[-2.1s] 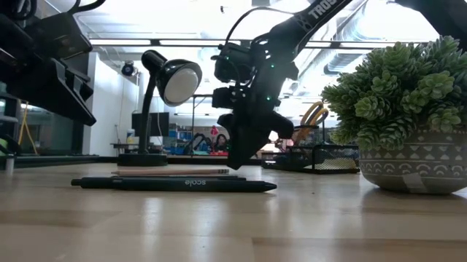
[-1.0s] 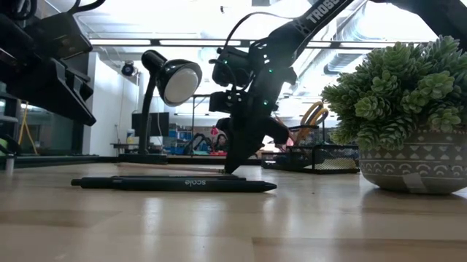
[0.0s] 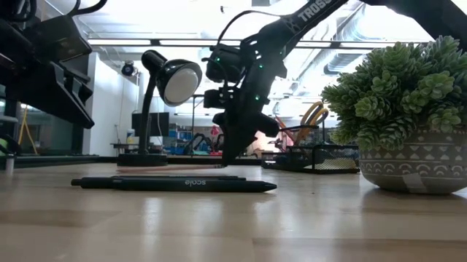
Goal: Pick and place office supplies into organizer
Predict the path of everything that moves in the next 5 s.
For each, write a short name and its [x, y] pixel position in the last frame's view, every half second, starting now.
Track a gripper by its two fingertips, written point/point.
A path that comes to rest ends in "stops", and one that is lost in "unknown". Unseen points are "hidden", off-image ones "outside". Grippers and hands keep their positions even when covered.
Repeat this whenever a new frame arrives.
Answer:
wooden pencil: [171, 169] [166, 170] [163, 167] stops
robot's left gripper: [90, 125]/[87, 124] [88, 129]/[85, 128] [97, 131]/[95, 131] [117, 141]/[118, 142] [117, 146]/[118, 148] [116, 150]/[117, 154] [115, 160]/[116, 163] [117, 161]/[118, 164] [116, 161]/[117, 164] [122, 161]/[123, 163] [122, 169]/[124, 172]
robot's right gripper: [222, 164]/[222, 164] [226, 151]/[226, 151] [210, 117]/[209, 117] [213, 97]/[212, 98] [211, 92]/[209, 94] [209, 92]/[207, 93] [208, 91]/[206, 93] [202, 88]/[201, 90] [198, 85]/[198, 87] stops

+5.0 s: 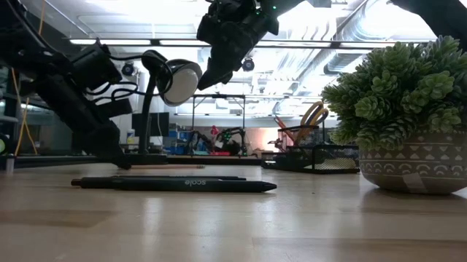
wooden pencil: [161, 167] [161, 167] [161, 167] [161, 167] [161, 167] [166, 157] [174, 161] [177, 169] stops
robot's left gripper: [122, 169]/[124, 172] [118, 173]/[119, 175] [116, 174]/[118, 176] [119, 174]/[119, 174] [124, 169]/[124, 169] [131, 157]/[131, 157] [137, 149]/[137, 149] [126, 158]/[126, 158] [116, 164]/[113, 162] [116, 162]/[115, 163] [124, 170]/[124, 171]
robot's right gripper: [198, 85]/[197, 87] [198, 85]/[197, 87] [198, 85]/[197, 87] [198, 85]/[197, 87] [198, 85]/[197, 87] [198, 86]/[198, 87] [222, 104]/[222, 105] [232, 103]/[232, 104] [228, 101]/[228, 102] [224, 98]/[224, 99] [223, 97]/[223, 99]

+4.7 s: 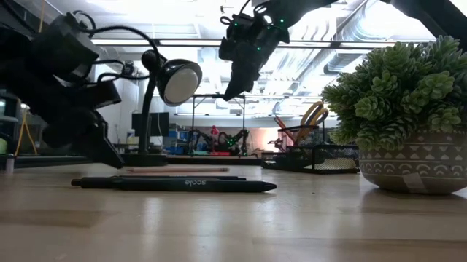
wooden pencil: [178, 170] [178, 170] [178, 170] [181, 169] [187, 165] [197, 146] [218, 99] [228, 50] [202, 12] hidden hidden
robot's left gripper: [121, 165]/[121, 166] [126, 170]/[126, 172] [131, 173]/[131, 174] [130, 175]/[130, 175] [137, 168]/[137, 168] [154, 150]/[154, 150] [175, 109]/[175, 109] [196, 63]/[196, 63] [183, 21]/[183, 21] outside outside
robot's right gripper: [224, 98]/[224, 99] [223, 97]/[223, 99] [222, 96]/[222, 98] [221, 96]/[221, 97] [228, 98]/[228, 98] [247, 77]/[247, 77] [263, 80]/[264, 81] [269, 74]/[269, 76] [245, 28]/[245, 31] outside outside

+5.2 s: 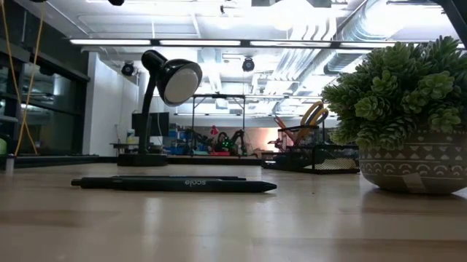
wooden pencil: hidden hidden hidden hidden hidden hidden [257, 64] [278, 94] [289, 113] [295, 130] [290, 136]
robot's left gripper: outside outside outside outside outside outside [173, 11]/[176, 8] [173, 13]/[176, 10] stops
robot's right gripper: outside outside outside outside outside outside [252, 52]/[252, 52] [270, 75]/[270, 75] [277, 96]/[278, 96] [283, 111]/[285, 112] [267, 90]/[274, 93]

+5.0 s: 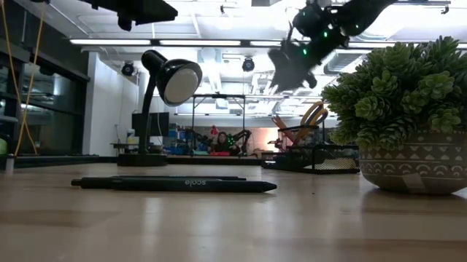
robot's left gripper: [173, 16]/[176, 13] [178, 10]/[178, 6] [163, 21]/[158, 15] [100, 32]/[86, 26] [82, 28]/[69, 22] [102, 32]/[93, 28] [113, 46]/[109, 44] [109, 66]/[103, 66] [108, 65]/[103, 64] [112, 62]/[107, 61] [111, 63]/[107, 62]
robot's right gripper: [267, 90]/[274, 93] [242, 50]/[244, 58] [231, 30]/[232, 40] [211, 57]/[215, 71] [232, 111]/[234, 120] [239, 133]/[236, 141] [251, 153]/[242, 157] [248, 156]/[241, 160] [241, 167]/[235, 169] [242, 174]/[236, 175] [234, 171]/[230, 172]

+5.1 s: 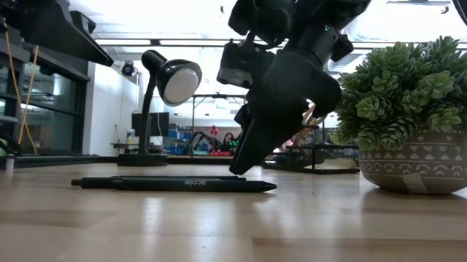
black pen: [178, 179] [178, 179] [178, 179] [172, 178] [168, 178] stops
robot's left gripper: [111, 63]/[107, 62] [111, 63]/[106, 62] [111, 64]/[106, 63] [111, 64]/[106, 62] [111, 63]/[106, 62] [110, 65]/[106, 64] [110, 65]/[106, 64] [110, 65]/[106, 64] [75, 94]/[63, 92] [79, 136]/[69, 135] [102, 163]/[95, 162]
robot's right gripper: [234, 171]/[230, 172] [230, 183]/[226, 183] [240, 189]/[237, 188] [242, 190]/[241, 189] [242, 190]/[242, 190] [230, 174]/[230, 174] [221, 167]/[221, 167] [216, 170]/[215, 170] [219, 168]/[217, 168] [198, 134]/[197, 135] [200, 134]/[199, 134]

